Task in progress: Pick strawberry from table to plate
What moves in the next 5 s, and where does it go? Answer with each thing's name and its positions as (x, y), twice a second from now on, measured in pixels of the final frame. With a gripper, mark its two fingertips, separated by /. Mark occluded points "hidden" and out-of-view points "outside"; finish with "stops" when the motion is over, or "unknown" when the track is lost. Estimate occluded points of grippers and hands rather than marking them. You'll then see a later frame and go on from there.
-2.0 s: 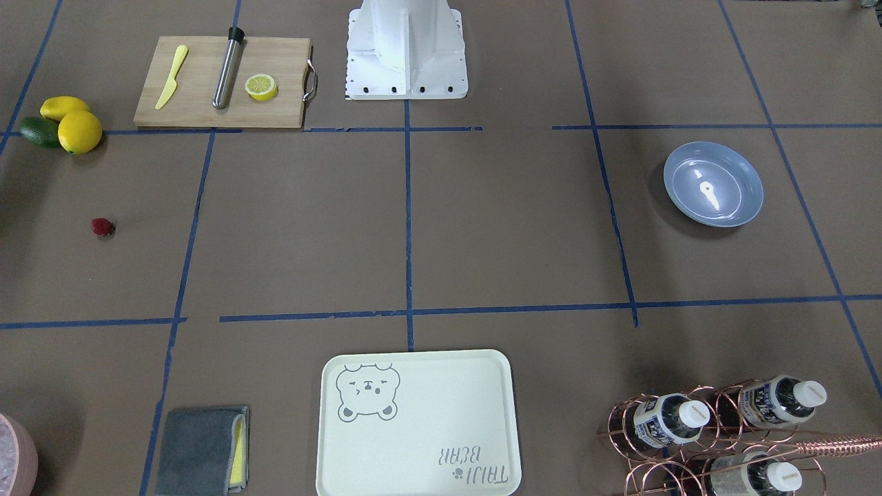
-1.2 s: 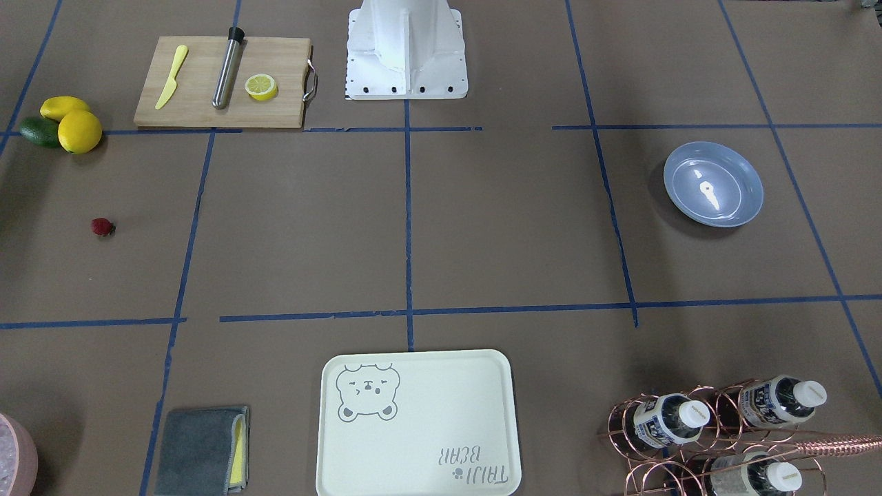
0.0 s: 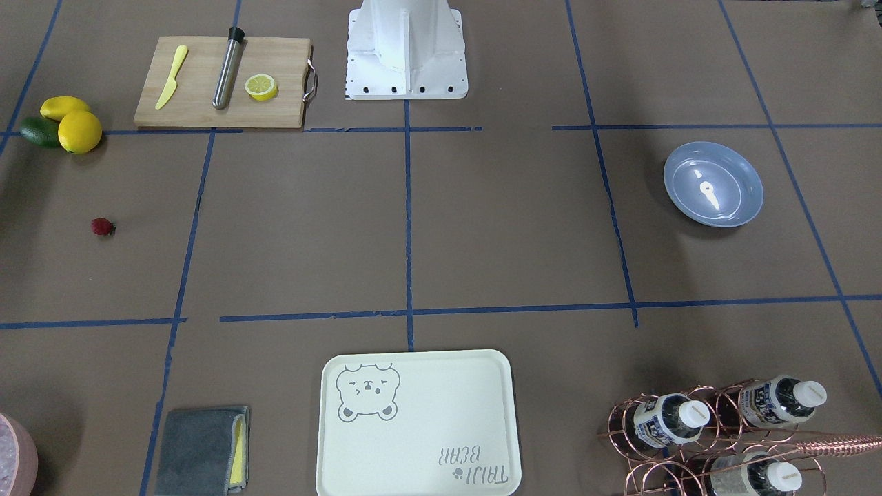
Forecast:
blue plate: (712, 183) (712, 183) (712, 183) (712, 183) (712, 183) (695, 176) (677, 169) (575, 181) (467, 195) (419, 204) (413, 207)
robot's left gripper: outside outside/(833, 195) (829, 215)/(791, 199) (796, 208)/(770, 198) (776, 202)/(752, 192) (755, 198)/(748, 195) (726, 189)/(724, 187) (636, 187)/(635, 185) (506, 213)/(504, 212) (463, 219)/(461, 218) (462, 221)/(460, 220)

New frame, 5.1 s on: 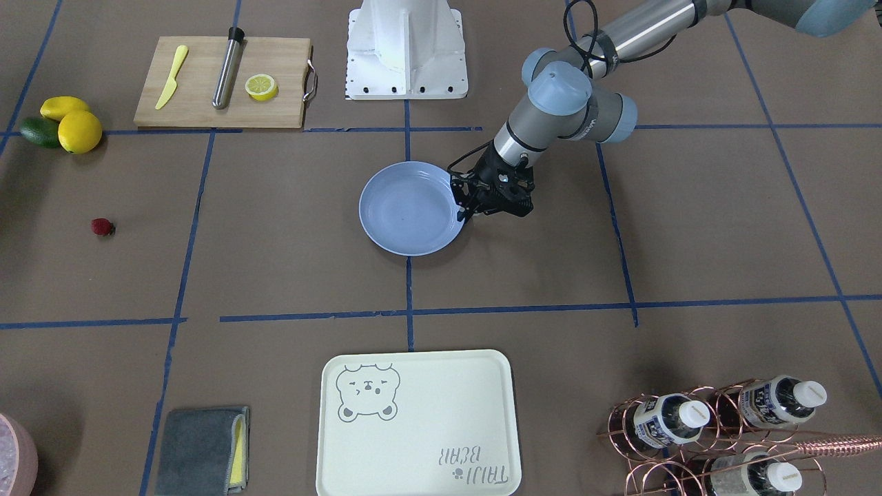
robot's left gripper: (462, 220)/(459, 220) (459, 218)/(456, 217) (487, 228)/(454, 215) (637, 256)/(585, 234) outside/(832, 240) outside outside stops
robot's right gripper: outside outside outside outside outside (27, 182)/outside (47, 188)/outside (100, 204)/(46, 217) (116, 221)/(64, 234) (120, 230)/(78, 241) (117, 229)/(82, 238)

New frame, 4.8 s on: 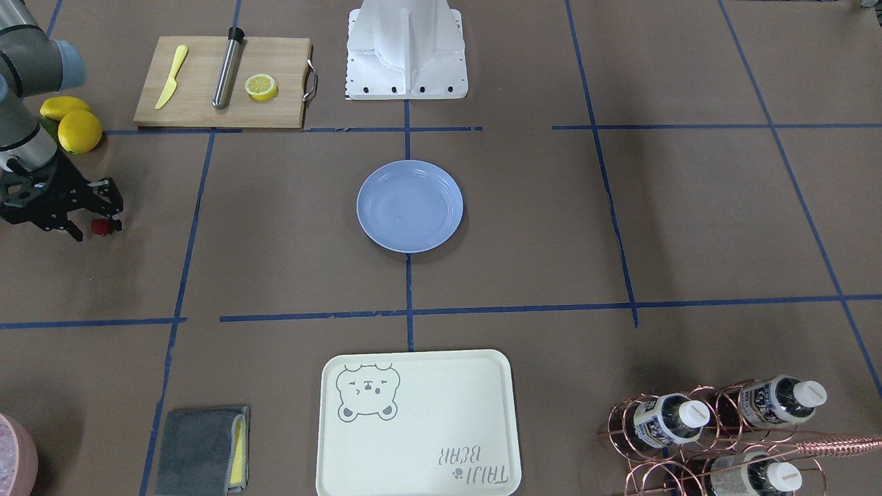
red strawberry: (102, 226) (118, 222) (133, 218) (268, 210) (385, 207) (403, 208) (415, 209) stops
robot's right gripper: (118, 230)/(81, 240) (117, 229)/(88, 236) (147, 221)/(129, 227) (280, 214)/(263, 219) (397, 214)/(380, 215) (427, 219)/(411, 219) (425, 218)/(409, 218) (423, 217)/(407, 217) (421, 217)/(405, 217) (427, 214)/(402, 215) (420, 212)/(370, 214)

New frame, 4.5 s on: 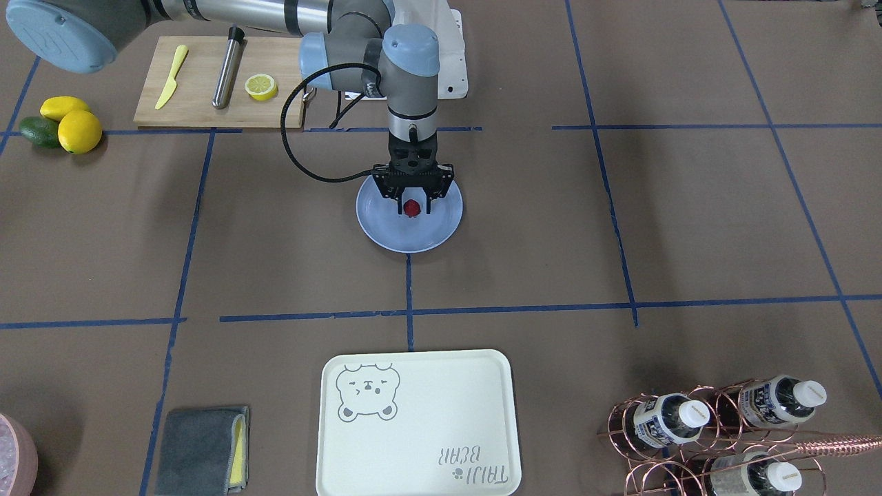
robot's right gripper: (427, 214)/(402, 215) (421, 212)/(371, 213) (295, 254)/(235, 261) (40, 276)/outside outside outside outside outside stops

